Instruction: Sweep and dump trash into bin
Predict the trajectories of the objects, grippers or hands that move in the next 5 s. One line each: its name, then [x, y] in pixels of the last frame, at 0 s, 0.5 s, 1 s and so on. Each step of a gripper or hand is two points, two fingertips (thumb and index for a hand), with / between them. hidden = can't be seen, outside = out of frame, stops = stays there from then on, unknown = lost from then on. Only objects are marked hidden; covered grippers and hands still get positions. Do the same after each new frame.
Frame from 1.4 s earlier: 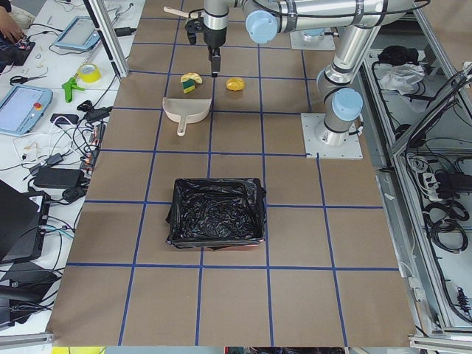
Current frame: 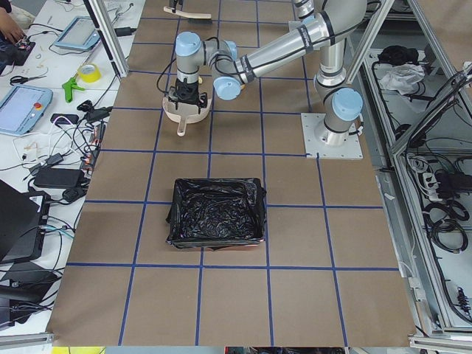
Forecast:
beige hand brush with dark bristles: [190, 15] [190, 15] [190, 15] [190, 15] [188, 19] [187, 23] [186, 31] [185, 42] [186, 55] [185, 66] [182, 75]
robot's left gripper: [198, 113]/[178, 110] [192, 123]/[172, 119] [189, 127]/[170, 124] [183, 131]/[175, 130] [181, 128]/[174, 127] [182, 132]/[175, 131] [181, 132]/[174, 131] [182, 128]/[175, 127] stops
robot's right gripper: [174, 13]/[180, 5] [176, 14]/[182, 5] [173, 15]/[179, 8] [174, 16]/[178, 11] [176, 16]/[177, 14] [173, 18]/[174, 16] [170, 28]/[171, 26] [170, 39]/[172, 37] [172, 54]/[174, 52] [172, 64]/[175, 62] [168, 70]/[171, 69]

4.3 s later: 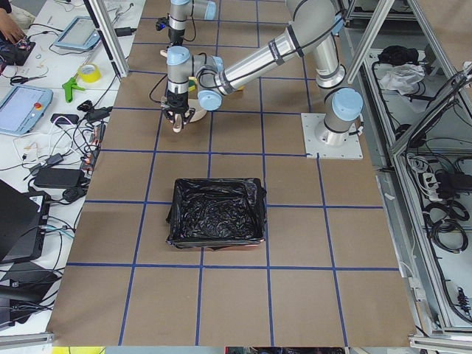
beige dustpan: [184, 109] [184, 109] [184, 109] [184, 108] [184, 106] [190, 103] [206, 102] [220, 104] [224, 105] stops
beige hand brush with dark bristles: [186, 63] [183, 72] [181, 80] [183, 71] [186, 62] [199, 53] [223, 45] [233, 48] [235, 53] [235, 60] [233, 68]
robot's left gripper: [182, 128]/[175, 127] [182, 128]/[175, 127] [182, 128]/[175, 127] [182, 128]/[175, 127] [182, 127]/[175, 126] [186, 121]/[179, 120] [204, 121]/[197, 120] [219, 122]/[212, 121] [228, 124]/[220, 123] stops
robot's right gripper: [172, 61]/[174, 59] [171, 69]/[173, 67] [165, 75]/[168, 74] [168, 83]/[172, 82] [169, 67]/[172, 66] [184, 48]/[188, 46] [210, 41]/[213, 39] [219, 43]/[222, 41] [220, 48]/[223, 46] [220, 55]/[223, 52] [220, 61]/[223, 59]

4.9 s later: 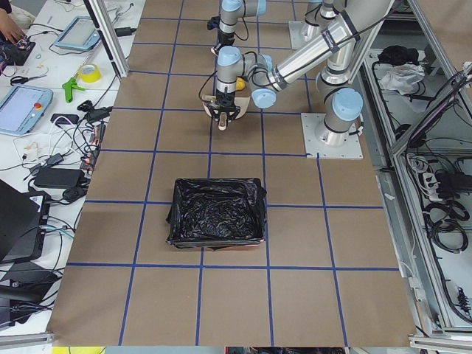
beige dustpan: [226, 108] [226, 108] [226, 108] [225, 107] [224, 106] [222, 103] [215, 95] [209, 86] [205, 83] [213, 103] [220, 124]
beige hand brush with dark bristles: [235, 65] [230, 76] [227, 82] [225, 86] [227, 86] [228, 80] [222, 55] [216, 30] [210, 11] [203, 13] [196, 16]
yellow potato-like lump: [235, 84] hidden hidden [209, 96] [208, 95] [205, 93] [198, 85] [191, 76] [186, 73] [193, 92] [200, 111]
hand of person in white shirt on the right: outside outside outside outside outside [417, 112]/[417, 119] [425, 192]/[426, 198] [432, 272]/[434, 278] [438, 336]/[441, 342] outside outside
robot's left gripper: [226, 126]/[219, 125] [226, 126]/[219, 125] [226, 126]/[219, 125] [226, 126]/[219, 125] [225, 125]/[218, 125] [223, 124]/[217, 124] [220, 118]/[213, 117] [214, 107]/[207, 107] [204, 107]/[196, 106] [200, 122]/[192, 121] [211, 151]/[202, 150]
robot's right gripper: [220, 60]/[223, 58] [212, 66]/[216, 64] [205, 71]/[209, 70] [205, 79]/[210, 78] [213, 83]/[217, 82] [212, 70]/[215, 68] [203, 44]/[206, 41] [195, 18]/[197, 15] [194, 11]/[195, 9] [183, 14]/[184, 11] [175, 17]/[176, 15]

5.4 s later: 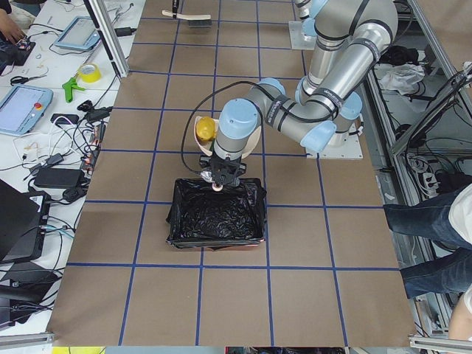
beige dustpan: [227, 142] [229, 167] [231, 192] [227, 205] [221, 215] [216, 223] [214, 225] [209, 228] [202, 222] [194, 212] [186, 203]
green and yellow sponge: [215, 145] [219, 169] [223, 193] hidden hidden hidden [210, 214] [208, 215] [205, 218] [204, 222] [203, 227]
pale curved croissant piece: hidden hidden [232, 189] [228, 199] [223, 212] [221, 220] [230, 214] [234, 208] stops
yellow potato-like lump: [206, 128] [210, 151] [214, 174] [210, 185] [203, 193] [199, 198] [205, 198] [216, 196] stops
hand of person in white shirt on the left: outside outside outside outside outside [378, 192]/[373, 189] outside outside outside outside [392, 193]/[386, 206]
hand of person in white shirt on the right: outside outside outside outside outside [392, 232]/[390, 238] outside outside outside outside [389, 222]/[392, 237]
robot's left gripper: [223, 178]/[214, 176] [227, 204]/[217, 201] [227, 230]/[217, 227] [220, 254]/[211, 250] [209, 259]/[199, 254] [189, 247]/[180, 241] [183, 240]/[175, 232] [175, 233]/[168, 225] [166, 228]/[160, 219] [142, 195]/[138, 188] [140, 183]/[138, 176]
robot's right gripper: [174, 18]/[175, 16] [174, 20]/[174, 18] [174, 20]/[175, 15] [175, 8]/[176, 2] outside outside outside outside outside stops

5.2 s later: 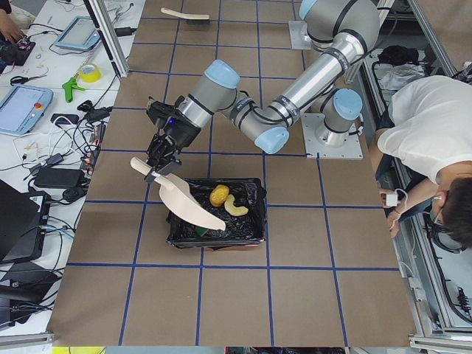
beige dustpan: [184, 200] [197, 170] [204, 144] [198, 128] [192, 112] [188, 111] [184, 112] stops
hand of person in white shirt on the left: [392, 193]/[386, 206] outside outside outside outside outside outside [444, 104]/[436, 108] [403, 54]/[396, 59] outside outside
hand of person in white shirt on the right: [389, 222]/[392, 237] outside outside outside outside outside outside [432, 125]/[426, 135] [414, 58]/[406, 56] outside outside
robot's left gripper: [146, 182]/[142, 175] [163, 158]/[157, 152] [178, 148]/[170, 143] [181, 131]/[173, 128] [182, 127]/[174, 125] [180, 133]/[172, 132] [180, 134]/[172, 133] [178, 133]/[171, 132] [177, 133]/[170, 132] [178, 133]/[171, 132] [181, 130]/[165, 128]

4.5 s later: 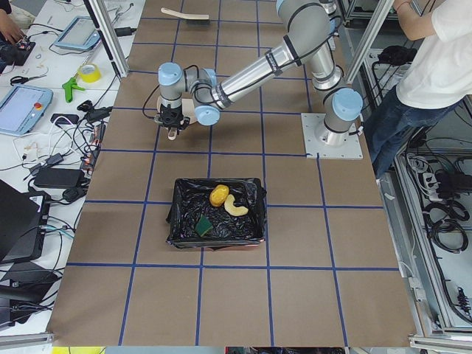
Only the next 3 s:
robot's left gripper: [178, 133]/[171, 132] [181, 131]/[166, 129] [179, 116]/[160, 107] [178, 105]/[169, 90] [183, 79]/[182, 62] [205, 77]/[207, 61] [207, 71]/[210, 56]

